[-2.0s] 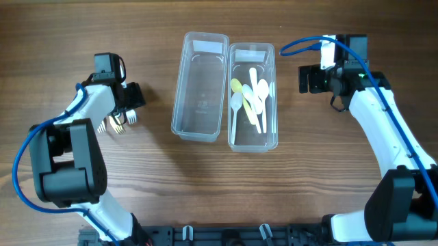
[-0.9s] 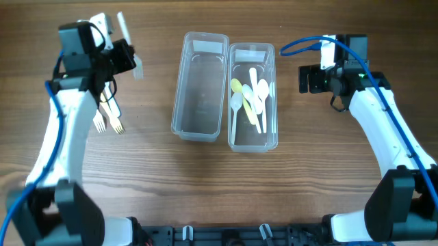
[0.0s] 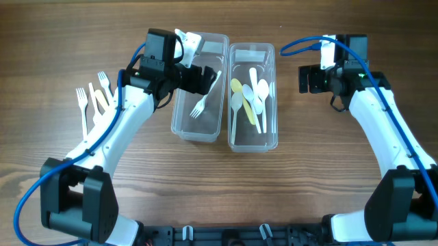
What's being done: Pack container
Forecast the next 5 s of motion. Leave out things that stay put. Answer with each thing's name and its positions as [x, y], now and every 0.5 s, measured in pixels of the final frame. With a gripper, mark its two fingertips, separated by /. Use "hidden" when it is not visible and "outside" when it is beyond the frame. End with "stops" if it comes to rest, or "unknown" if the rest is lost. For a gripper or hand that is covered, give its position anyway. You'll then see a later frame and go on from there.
blue plastic fork: [109, 94] hidden [109, 94] [109, 94] [109, 94] [109, 94] [111, 93] [116, 91] [123, 77] [133, 50] [192, 70]
robot's left gripper: [189, 64]/[216, 75] [123, 52]/[161, 51] [75, 89]/[107, 70] [93, 99]/[119, 80] [99, 94]/[123, 77] [101, 87]/[122, 71] [106, 93]/[126, 77] [113, 88]/[119, 84] [121, 81]/[121, 81] [133, 43]/[134, 43] [192, 62]/[193, 62]

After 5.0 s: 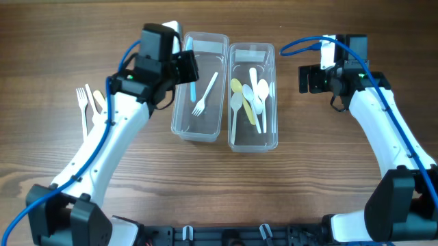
white plastic fork: [205, 94] [211, 88] [211, 88] [211, 88] [211, 88] [211, 88] [211, 88] [211, 88] [211, 88] [211, 88] [217, 89]
blue plastic fork: [192, 70] [188, 100] stops
yellow plastic fork: [109, 113] [109, 113] [109, 113] [109, 113] [109, 113] [110, 112] [111, 110] [112, 107] [126, 78] [181, 70] [203, 100]
robot's left gripper: [192, 62]/[193, 62] [182, 66]/[202, 64] [127, 101]/[147, 93] [101, 120]/[119, 103] [98, 114]/[111, 99] [109, 116]/[120, 104] [114, 110]/[116, 108] [116, 108]/[116, 107] [124, 70]/[125, 69] [182, 75]/[183, 76] [187, 78]/[208, 82]

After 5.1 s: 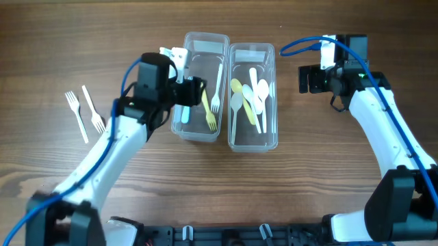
white plastic fork: [94, 109] hidden [94, 109] [94, 109] [96, 108] [100, 105] [112, 84] [157, 64] [198, 78] [196, 96] [197, 96]
robot's left gripper: [185, 77]/[205, 81] [84, 97]/[112, 82] [73, 117]/[95, 98] [86, 111]/[103, 97] [91, 115]/[105, 103] [100, 108]/[100, 108] [97, 84]/[97, 84] [173, 62]/[173, 62] [199, 72]/[199, 72] [189, 69]/[208, 71] [100, 80]/[132, 72]

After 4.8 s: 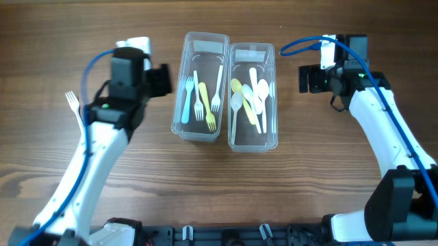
white plastic fork: [77, 117] hidden [77, 117] [77, 117] [77, 117] [82, 115] [86, 113] [93, 101] [131, 74] [178, 74] [194, 99]
robot's left gripper: [134, 72]/[161, 69] [59, 98]/[89, 80] [61, 123]/[86, 105] [74, 122]/[98, 106] [78, 117]/[104, 103] [77, 116]/[95, 106] [87, 111]/[87, 111] [94, 102]/[94, 101] [123, 62]/[124, 62] [199, 69]/[199, 69] [194, 67]/[216, 74]

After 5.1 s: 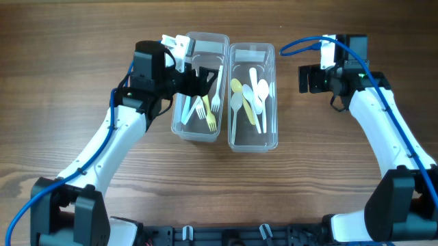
robot's left gripper: [192, 64]/[217, 72] [126, 50]/[160, 47] [92, 55]/[126, 46] stops
robot's right gripper: [301, 75]/[334, 71] [301, 75]/[334, 71] [301, 75]/[334, 71] [301, 75]/[334, 71] [311, 62]/[348, 57] [358, 65]/[417, 59] [416, 151]/outside [362, 125]/[432, 114] [323, 124]/[373, 114] [315, 123]/[359, 115] [324, 119]/[367, 118]

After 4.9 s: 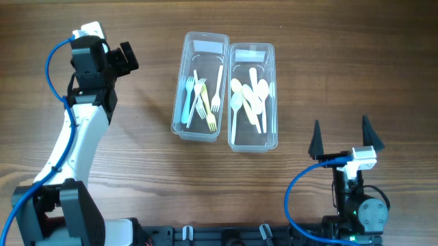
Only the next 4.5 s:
robot's left gripper: [92, 55]/[126, 46] [92, 55]/[126, 46] [92, 55]/[126, 46] [92, 56]/[126, 47] [67, 85]/[111, 75] [23, 121]/[77, 104] [53, 162]/[104, 152] [81, 145]/[125, 139] [90, 131]/[131, 127] [102, 128]/[141, 127]
robot's right gripper: [319, 121]/[363, 117] [331, 118]/[371, 121] [323, 122]/[361, 126] stops

